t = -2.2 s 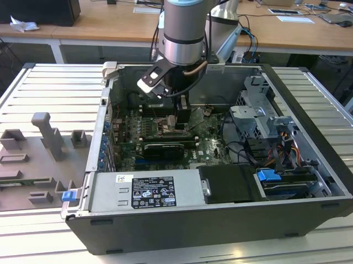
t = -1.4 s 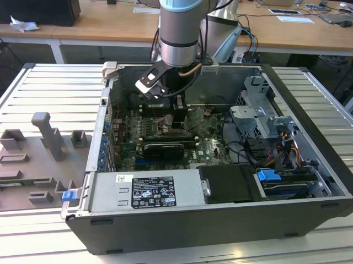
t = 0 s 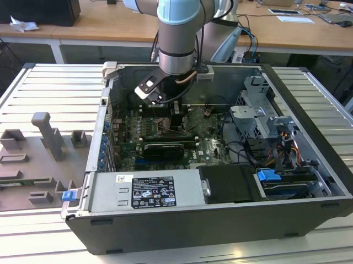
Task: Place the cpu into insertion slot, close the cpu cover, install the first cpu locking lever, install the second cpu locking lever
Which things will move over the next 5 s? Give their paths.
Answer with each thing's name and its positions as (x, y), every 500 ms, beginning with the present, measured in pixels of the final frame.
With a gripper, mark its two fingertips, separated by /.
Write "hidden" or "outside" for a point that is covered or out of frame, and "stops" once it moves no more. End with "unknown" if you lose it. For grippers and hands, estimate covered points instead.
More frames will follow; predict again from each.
gripper: (174, 132)/(173, 121) (174, 133)/(172, 122) (174, 134)/(172, 123) (174, 134)/(172, 122) (174, 134)/(172, 121) (174, 133)/(172, 120) (173, 125)/(173, 124) (173, 124)/(173, 124) (173, 122)/(173, 122) (177, 122)/(177, 122) (177, 120)/(177, 120)

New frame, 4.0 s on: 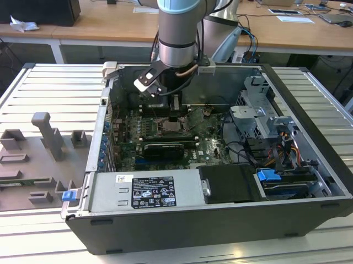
gripper: (173, 122)/(173, 122) (177, 122)/(177, 122) (177, 120)/(177, 120) (178, 113)/(178, 113) (179, 113)/(179, 112) (183, 113)/(183, 112) (184, 112)/(184, 112) (188, 112)/(188, 112) (197, 112)/(197, 112) (202, 112)/(202, 112) (205, 112)/(205, 112)

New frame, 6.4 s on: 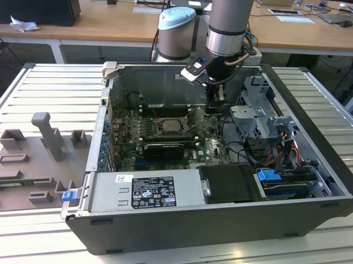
metal CPU socket cover: (194, 119) (193, 118) (192, 118) (192, 117) (191, 117) (190, 117) (189, 116) (185, 116) (181, 117) (178, 120) (175, 123)
gripper: (209, 115)/(209, 115) (207, 116)/(207, 116) (204, 116)/(204, 116) (203, 116)/(203, 116) (202, 116)/(202, 116) (201, 116)/(201, 116) (198, 116)/(198, 116) (192, 116)/(192, 116) (188, 116)/(188, 116) (187, 118)/(187, 118) (184, 119)/(184, 119)

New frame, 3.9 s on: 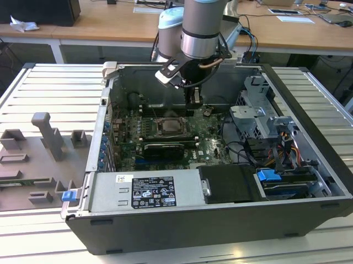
metal CPU socket cover: (181, 117) (179, 120) (176, 122) (173, 125) stops
gripper: (189, 116)/(189, 116) (187, 117)/(187, 117) (185, 119)/(185, 119) (179, 120)/(179, 120) (175, 120)/(175, 120) (174, 120)/(174, 120) stops

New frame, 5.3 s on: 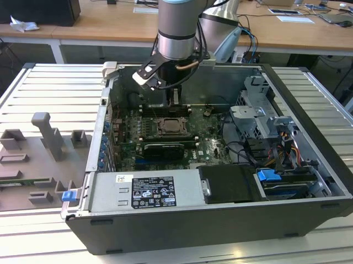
gripper: (172, 117)/(172, 117) (172, 115)/(172, 115) (172, 112)/(172, 112) (173, 108)/(173, 108) stops

